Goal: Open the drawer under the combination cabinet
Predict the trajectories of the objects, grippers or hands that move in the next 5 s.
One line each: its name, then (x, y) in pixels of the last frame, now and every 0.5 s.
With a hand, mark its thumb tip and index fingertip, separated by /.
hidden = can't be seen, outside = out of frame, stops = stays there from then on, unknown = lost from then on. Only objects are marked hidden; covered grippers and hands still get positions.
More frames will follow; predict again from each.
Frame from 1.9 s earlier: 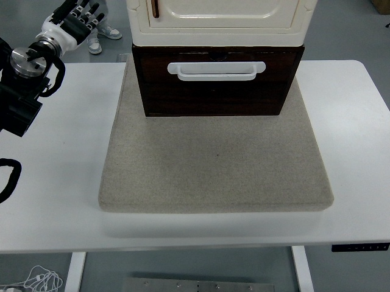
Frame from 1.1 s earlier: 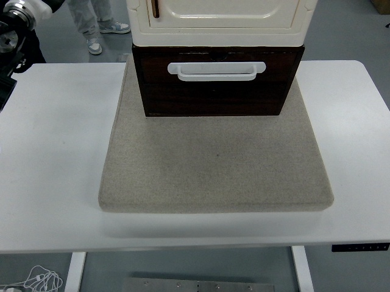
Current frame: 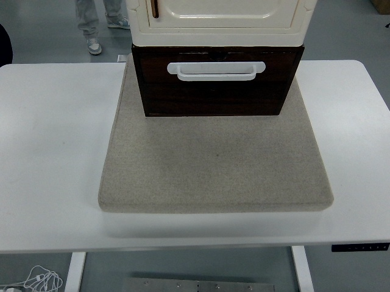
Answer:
black and white robot hand: outside outside (244, 75)/(285, 14) (202, 96)/(239, 52) (198, 99)/(227, 59) (201, 101)/(226, 62) (202, 101)/(224, 62) (204, 102)/(226, 63) (207, 106)/(229, 68) (208, 109)/(230, 72) (209, 112)/(232, 75)

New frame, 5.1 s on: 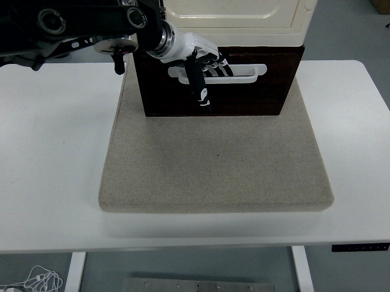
dark wooden drawer with white handle: (218, 70) (219, 72) (219, 75) (219, 79) (221, 81) (221, 85) stops
black and white robot hand: (209, 113)/(232, 76) (213, 118)/(238, 81) (218, 125)/(246, 88) (215, 131)/(245, 95) (216, 134)/(249, 99) (213, 139)/(250, 105) (214, 141)/(258, 108) (311, 34)/(341, 1) outside outside outside

